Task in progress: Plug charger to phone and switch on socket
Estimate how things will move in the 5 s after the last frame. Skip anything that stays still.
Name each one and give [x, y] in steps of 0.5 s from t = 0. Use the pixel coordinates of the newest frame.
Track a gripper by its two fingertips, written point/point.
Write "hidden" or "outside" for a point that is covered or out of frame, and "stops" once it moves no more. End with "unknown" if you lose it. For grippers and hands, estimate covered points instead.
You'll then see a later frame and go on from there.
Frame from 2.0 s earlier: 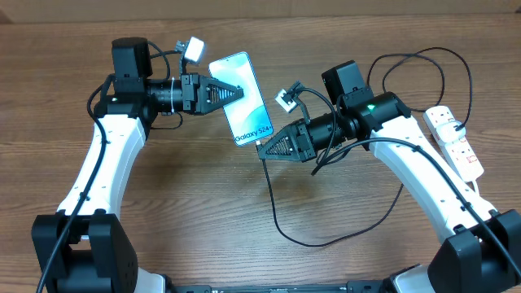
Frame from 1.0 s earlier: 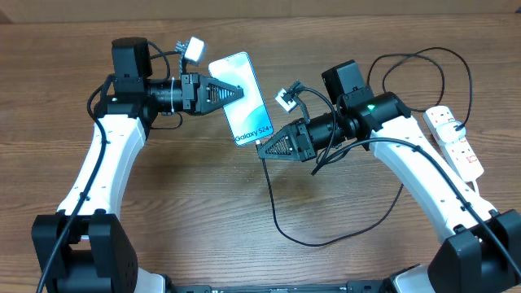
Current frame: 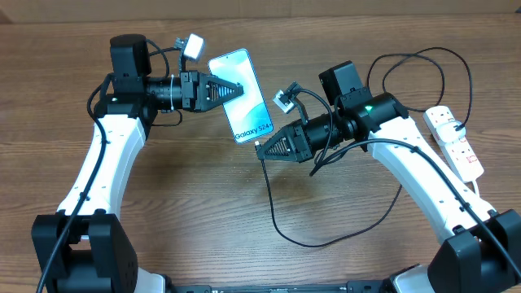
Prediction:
robot's right gripper: [261, 154]/[261, 154] [260, 154]/[260, 153] [259, 152]/[259, 152] [263, 150]/[263, 150] [263, 152]/[263, 152] [261, 153]/[261, 153] [261, 151]/[261, 151] [260, 150]/[260, 150] [259, 150]/[259, 150] [265, 144]/[265, 144] [267, 142]/[268, 141]

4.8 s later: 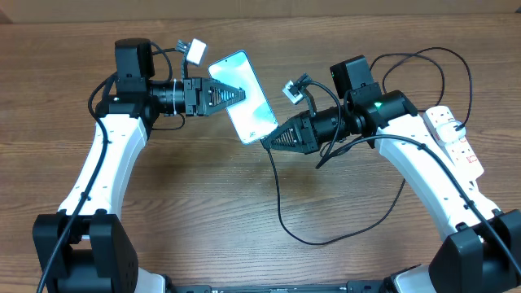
robot's right gripper: [267, 142]/[267, 142] [267, 148]/[270, 146] [269, 156]/[276, 151] [265, 159]/[267, 157] [267, 154]/[267, 154] [265, 156]/[268, 154] [264, 159]/[271, 155] [269, 149]/[273, 147] [268, 150]/[273, 146] [267, 150]/[272, 147] [267, 149]/[269, 148]

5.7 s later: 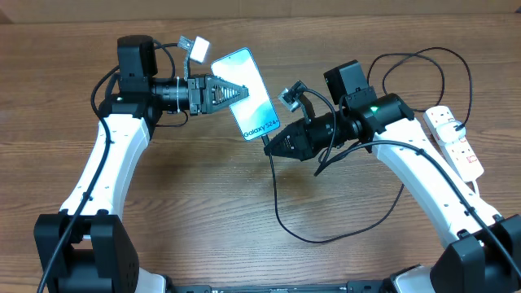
Galaxy smartphone with blue screen: [246, 94] [246, 98] [248, 102] [249, 107] [250, 133] [259, 163] [239, 173] [229, 160] stops
black charger cable plug: [266, 141] [266, 144] [268, 149] [270, 154] [264, 177] [259, 203] [239, 210] [228, 196] stops
robot's left gripper: [247, 93]/[247, 93] [247, 98]/[248, 98] [250, 102]/[250, 102] [251, 108]/[251, 108] [250, 133]/[250, 133] [259, 161]/[259, 161] [237, 169]/[238, 169] [230, 152]/[232, 152] [227, 154]/[231, 153] [224, 156]/[235, 152] [208, 155]/[226, 151]
robot's right gripper: [268, 149]/[268, 149] [268, 152]/[268, 152] [269, 155]/[269, 155] [268, 153]/[271, 151] [271, 153]/[291, 145] [290, 142]/[327, 141] [292, 143]/[330, 142] [292, 143]/[330, 142] [292, 143]/[329, 142] [290, 141]/[328, 140] [281, 137]/[316, 137]

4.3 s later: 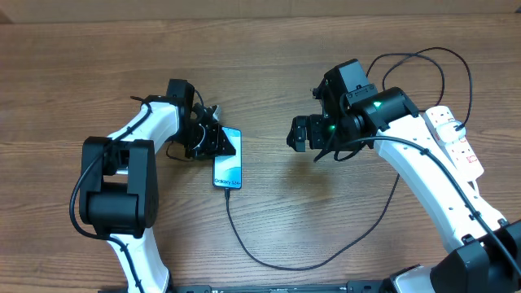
robot's left gripper: [225, 155]/[233, 153] [216, 157]/[230, 153] [200, 150]/[221, 145] [176, 92]/[213, 86] [98, 105]/[159, 101] [27, 224]/[98, 205] [58, 238]/[121, 221] [61, 282]/[121, 266] outside/[110, 284] [70, 231]/[114, 210] [115, 200]/[147, 178]
robot's right gripper: [291, 142]/[329, 141] [282, 137]/[318, 137] [280, 134]/[316, 138] [286, 135]/[322, 142] [297, 135]/[333, 151] [308, 139]/[341, 164] [326, 144]/[357, 173] [328, 145]/[359, 173] [328, 145]/[359, 173] [334, 145]/[365, 174] [391, 138]/[413, 173]

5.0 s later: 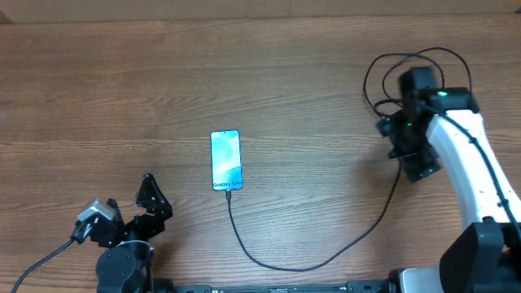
robot's left gripper: [115, 200]/[147, 178] [120, 207]/[152, 183] [122, 214]/[154, 190] stops
robot's right gripper: [391, 138]/[413, 173] [458, 139]/[461, 147] [481, 139]/[481, 139] [469, 142]/[469, 142] [469, 138]/[469, 138] [470, 137]/[470, 137] [466, 141]/[466, 141] [465, 139]/[465, 139] [463, 140]/[463, 140] [459, 143]/[459, 143] [459, 144]/[459, 144]

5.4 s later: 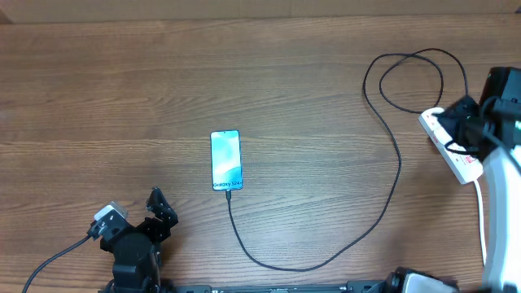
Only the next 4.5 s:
robot's right gripper: [452, 122]/[452, 122] [428, 132]/[440, 139] [424, 173]/[467, 193] [417, 188]/[460, 208] [425, 168]/[469, 187] [416, 158]/[459, 158] [393, 155]/[432, 153] [388, 159]/[424, 164] stops

